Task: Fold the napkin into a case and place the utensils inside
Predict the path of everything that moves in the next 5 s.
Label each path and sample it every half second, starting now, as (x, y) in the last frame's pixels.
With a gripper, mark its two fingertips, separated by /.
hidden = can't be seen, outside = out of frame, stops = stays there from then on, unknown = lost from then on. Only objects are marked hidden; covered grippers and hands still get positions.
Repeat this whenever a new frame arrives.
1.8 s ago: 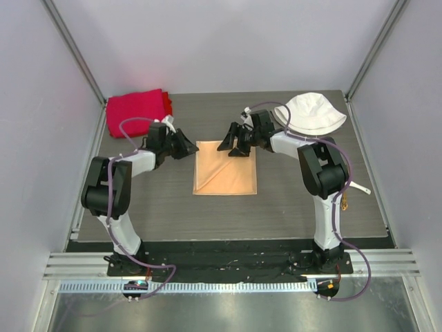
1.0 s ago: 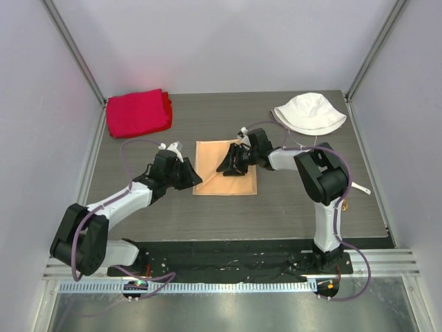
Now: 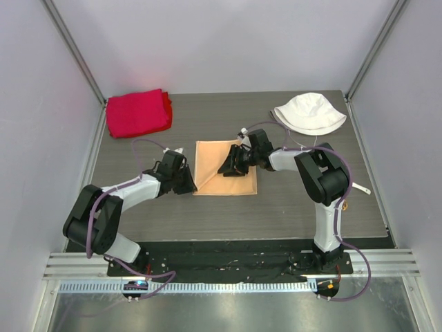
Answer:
robot's left gripper: (194, 190)/(196, 189) (194, 188)/(195, 188) (194, 188)/(195, 188) (184, 191)/(193, 188) (187, 192)/(191, 191) (197, 180)/(200, 179) (197, 181)/(200, 178) (196, 187)/(199, 184) (196, 187)/(199, 185) (195, 188)/(198, 185) (194, 183)/(198, 180)
robot's right gripper: (218, 172)/(224, 175) (217, 172)/(223, 175) (194, 173)/(201, 175) (195, 173)/(201, 176) (195, 173)/(202, 176) (195, 171)/(202, 175) (195, 170)/(202, 174) (190, 162)/(198, 167) (183, 161)/(190, 166) (198, 137)/(206, 143) (201, 145)/(211, 151)

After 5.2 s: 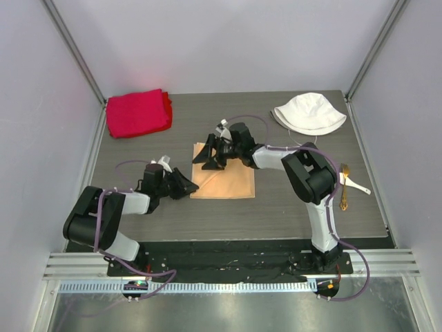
robot's left gripper: (195, 190)/(198, 187) (193, 193)/(196, 190) (191, 194)/(194, 192) (192, 183)/(197, 180) (212, 179)/(216, 177) (205, 191)/(210, 188) (198, 170)/(206, 167) (209, 176)/(215, 172) (209, 177)/(215, 173) (200, 133)/(210, 128) (193, 150)/(202, 146)
robot's right gripper: (194, 161)/(203, 167) (201, 169)/(207, 174) (221, 156)/(225, 161) (226, 143)/(233, 150) (227, 145)/(234, 152) (232, 142)/(239, 149) (234, 146)/(250, 151) (232, 182)/(244, 187) (244, 189)/(257, 193) (237, 176)/(254, 175) (237, 194)/(243, 194)

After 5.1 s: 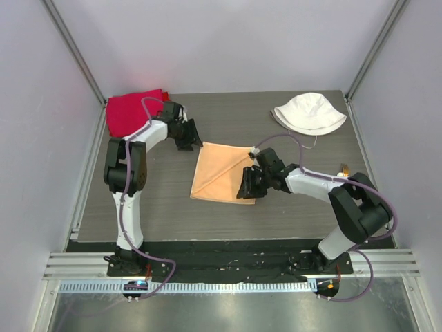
peach napkin: (225, 174) (225, 168) (226, 162) (226, 162) (226, 162) (226, 162) (227, 163) (226, 163) (224, 164) (217, 166) (217, 166)
robot's left gripper: (193, 149)/(203, 145) (187, 155)/(197, 148) (185, 149)/(195, 142) (188, 150)/(197, 145) (190, 147)/(194, 145) (193, 146)/(193, 146) (193, 147)/(193, 147) (193, 147)/(193, 147) (188, 151)/(188, 150) (183, 146)/(184, 146) (183, 150)/(183, 150)
robot's right gripper: (238, 196)/(244, 196) (248, 177)/(254, 178) (219, 173)/(238, 166) (221, 176)/(240, 169) (218, 181)/(237, 173) (204, 198)/(216, 188) (201, 193)/(209, 187) (203, 192)/(207, 189) (204, 192)/(204, 192) (195, 189)/(195, 189) (194, 197)/(198, 195)

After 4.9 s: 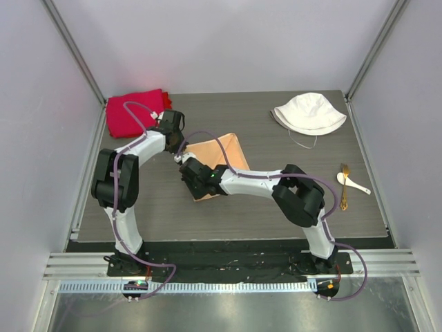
peach napkin: (217, 166) (218, 167) (219, 166) (218, 167) (197, 169) (160, 171) (141, 175) (171, 183) (188, 180) (192, 176) (193, 176)
robot's left gripper: (183, 149)/(183, 149) (183, 151)/(183, 151) (183, 153)/(183, 153) (183, 154)/(183, 154) (180, 151)/(180, 151) (158, 139)/(158, 139) (131, 124)/(131, 124) (192, 149)/(192, 149) (212, 146)/(212, 146) (213, 134)/(226, 132) (205, 160)/(211, 159)
robot's right gripper: (194, 194)/(196, 193) (191, 199)/(199, 193) (199, 194)/(199, 194) (198, 195)/(198, 195) (195, 190)/(195, 190) (170, 193)/(170, 193) (136, 190)/(136, 190) (201, 196)/(201, 196) (219, 195)/(219, 195) (230, 189)/(240, 190) (226, 153)/(227, 154)

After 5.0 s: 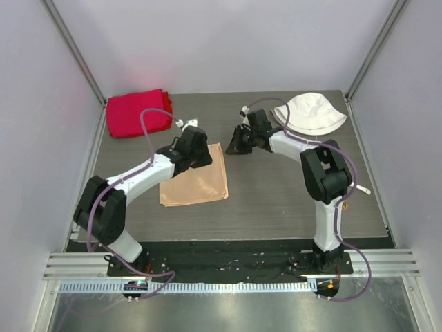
robot's left gripper: (205, 160)/(211, 159) (216, 142)/(221, 140) (216, 144)/(222, 143) (214, 147)/(219, 146) (211, 146)/(216, 146) (212, 142)/(216, 142) (212, 146)/(214, 146) (212, 145)/(213, 145) (212, 144)/(212, 144) stops
robot's right gripper: (226, 153)/(227, 154) (218, 148)/(218, 148) (222, 149)/(222, 149) (222, 150)/(222, 150) (222, 150)/(222, 150) (221, 151)/(221, 151) (220, 150)/(220, 150) (217, 150)/(217, 150) (215, 152)/(215, 152) (215, 152)/(215, 152) (219, 154)/(219, 154)

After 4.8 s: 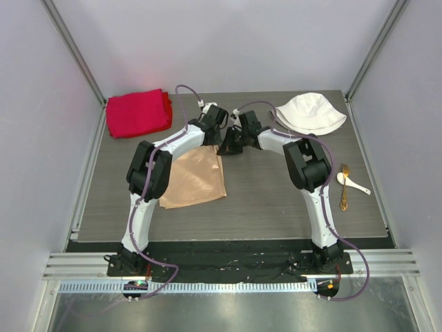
peach napkin: (191, 176) (193, 175) (195, 174) (195, 174) (195, 174) (199, 175) (208, 175) (219, 166) (222, 165) stops
robot's left gripper: (213, 142)/(213, 142) (215, 141)/(216, 141) (221, 144)/(221, 143) (216, 139)/(221, 138) (218, 161)/(218, 161) (220, 164)/(221, 164) (205, 157)/(207, 157) (195, 163)/(197, 162) (185, 167)/(191, 165) (181, 169)/(188, 167) (186, 171)/(188, 170)
robot's right gripper: (218, 154)/(218, 154) (220, 153)/(220, 153) (224, 153)/(224, 153) (229, 164)/(229, 164) (217, 188)/(217, 188) (222, 196)/(222, 196) (243, 188)/(243, 188) (251, 144)/(252, 144) (228, 176)/(230, 176) (232, 177)/(234, 177) (240, 175)/(241, 175)

